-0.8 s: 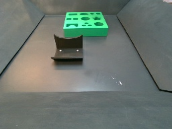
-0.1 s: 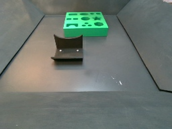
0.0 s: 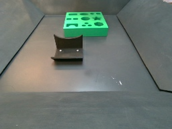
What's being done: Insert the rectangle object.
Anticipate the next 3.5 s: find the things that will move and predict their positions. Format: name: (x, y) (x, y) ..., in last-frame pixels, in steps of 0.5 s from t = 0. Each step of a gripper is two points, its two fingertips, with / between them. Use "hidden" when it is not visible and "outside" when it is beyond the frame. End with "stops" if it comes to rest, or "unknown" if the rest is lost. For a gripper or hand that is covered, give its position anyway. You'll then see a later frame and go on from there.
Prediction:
blue rectangular block: hidden (83, 0) (80, 1) (74, 2) (71, 3) (72, 5) (74, 8) (74, 11)
robot gripper: outside outside outside outside outside (70, 4)/(71, 2) (71, 7)/(72, 5) (71, 12)/(72, 9)

